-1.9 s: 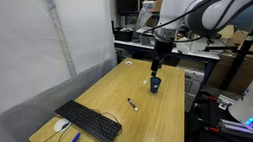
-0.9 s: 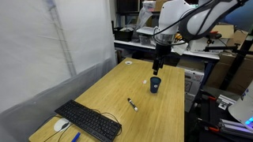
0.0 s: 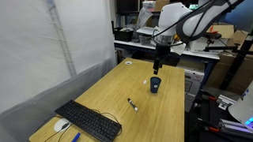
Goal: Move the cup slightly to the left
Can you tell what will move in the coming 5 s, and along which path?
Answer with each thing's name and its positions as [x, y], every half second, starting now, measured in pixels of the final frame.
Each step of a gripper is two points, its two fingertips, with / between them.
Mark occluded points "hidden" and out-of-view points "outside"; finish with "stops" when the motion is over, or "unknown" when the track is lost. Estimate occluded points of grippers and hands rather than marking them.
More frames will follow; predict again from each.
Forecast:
gripper: [160, 68]/[156, 74] [159, 68]/[155, 74] [156, 71]/[153, 76] [156, 72]/[154, 78] [156, 77]/[153, 82] [157, 79]/[154, 85] [157, 82]/[155, 88] [157, 82]/[154, 88] [156, 83]/[155, 87] [155, 85]/[154, 86] [152, 82]/[152, 82]

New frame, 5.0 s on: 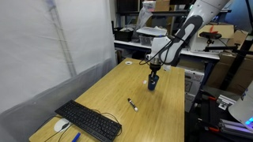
dark blue cup: [153, 82] [150, 71] [151, 73] [152, 76] [152, 79] [148, 84] [147, 89] [147, 93] stops
gripper: [152, 82]/[152, 82] [149, 71]/[149, 71] [153, 67]/[153, 67] [153, 74]/[153, 74] [150, 78]/[150, 79] [147, 85]/[147, 85] [146, 90]/[146, 90] [146, 93]/[146, 94] [147, 94]/[147, 95] [148, 91]/[146, 98] [147, 84]/[144, 92]

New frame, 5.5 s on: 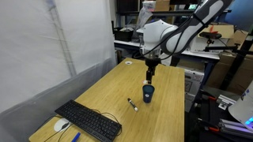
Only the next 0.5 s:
gripper: [153, 75]/[150, 83] [159, 72]/[156, 79]

